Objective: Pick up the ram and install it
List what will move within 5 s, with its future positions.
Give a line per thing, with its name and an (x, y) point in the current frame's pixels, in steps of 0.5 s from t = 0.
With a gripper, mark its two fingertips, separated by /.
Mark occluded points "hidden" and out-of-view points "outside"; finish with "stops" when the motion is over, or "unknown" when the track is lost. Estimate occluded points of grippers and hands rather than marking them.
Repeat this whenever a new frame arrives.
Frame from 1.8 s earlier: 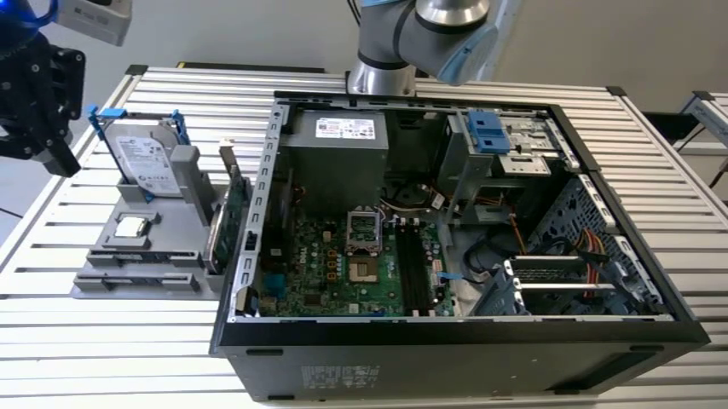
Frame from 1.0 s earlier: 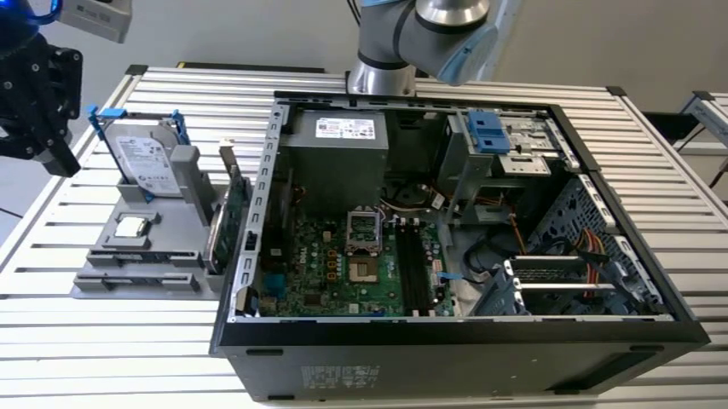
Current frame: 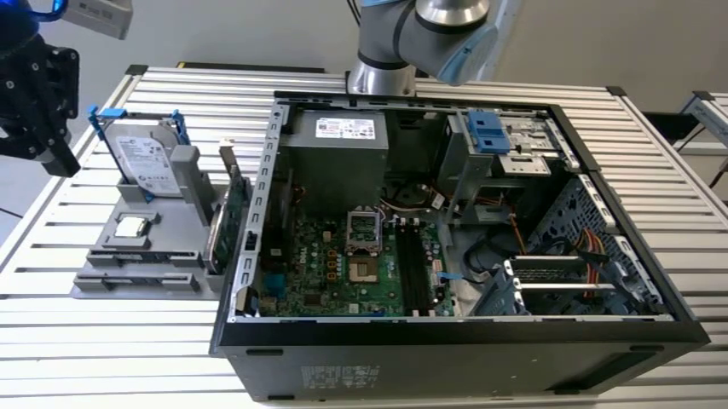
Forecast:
gripper: (66, 172)/(66, 172) (66, 172)/(66, 172) (66, 172)/(66, 172) (66, 172)/(66, 172) (66, 172)/(66, 172) (66, 172)/(66, 172) (66, 172)/(66, 172) (66, 171)/(66, 171) (66, 171)/(66, 171) (66, 171)/(66, 171) (80, 131)/(34, 197)

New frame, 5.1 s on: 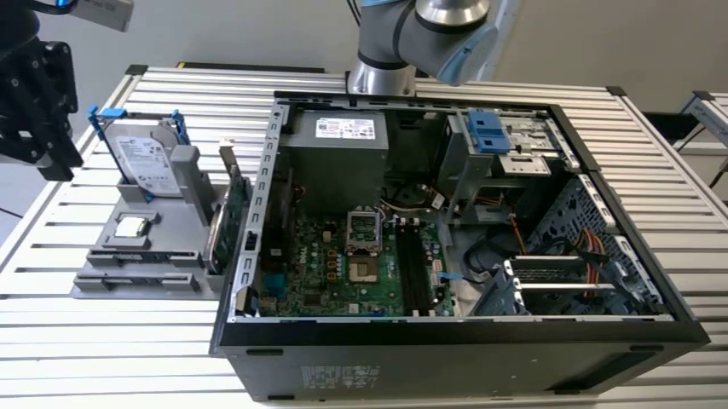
gripper: (80, 131)/(34, 197) (80, 131)/(34, 197) (81, 131)/(35, 197) (89, 135)/(46, 200) (94, 139)/(51, 204) (95, 144)/(53, 209) (98, 150)/(58, 215) (99, 151)/(58, 216) (100, 152)/(60, 216) (102, 150)/(64, 216) (104, 152)/(67, 217)

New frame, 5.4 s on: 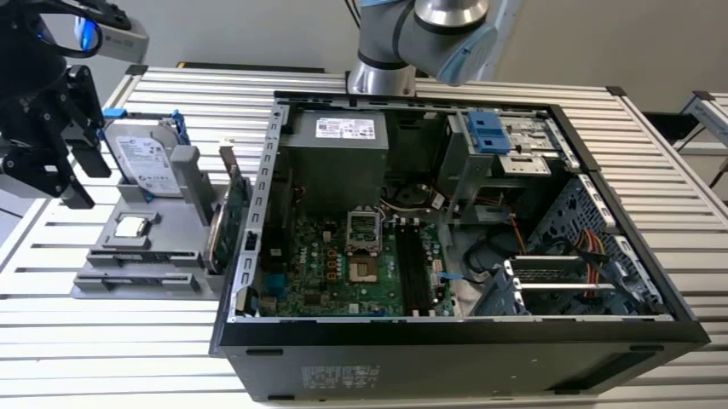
gripper: (103, 152)/(66, 217) (105, 154)/(68, 219) (107, 156)/(71, 221) (109, 159)/(74, 223) (111, 162)/(76, 226) (112, 164)/(78, 228) (113, 166)/(80, 230) (115, 168)/(81, 231) (116, 170)/(83, 233) (117, 173)/(84, 236) (118, 176)/(85, 238)

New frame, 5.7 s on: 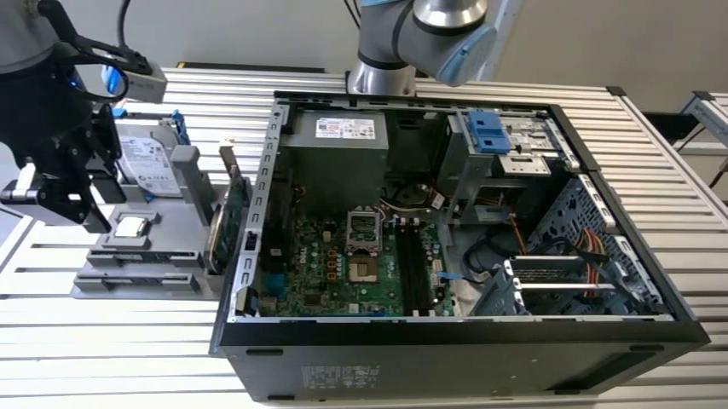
gripper: (120, 180)/(87, 242) (121, 182)/(88, 244) (122, 184)/(89, 245) (123, 186)/(91, 247) (125, 188)/(93, 249) (126, 190)/(95, 250) (128, 192)/(96, 252) (129, 194)/(99, 253) (131, 196)/(101, 255) (133, 199)/(103, 258) (134, 201)/(105, 260)

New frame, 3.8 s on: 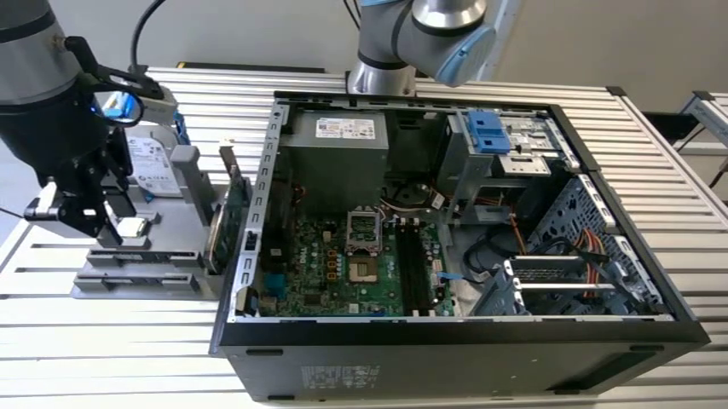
gripper: (130, 195)/(100, 254) (132, 197)/(102, 257) (134, 200)/(104, 259) (135, 204)/(106, 262) (136, 206)/(108, 265) (137, 210)/(110, 268) (137, 211)/(111, 270) (137, 213)/(111, 272) (136, 215)/(110, 274) stops

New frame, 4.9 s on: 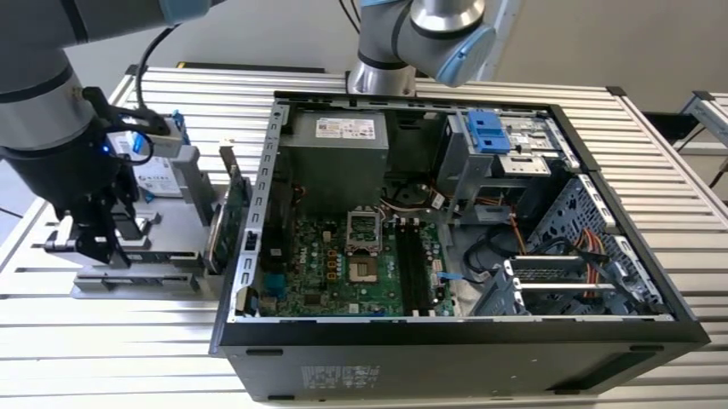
gripper: (137, 219)/(111, 278) (138, 222)/(113, 281) (138, 224)/(115, 283) (139, 226)/(116, 285) (139, 229)/(117, 287) (139, 231)/(118, 290) (141, 233)/(120, 292) (142, 236)/(121, 294) (142, 238)/(121, 296) stops

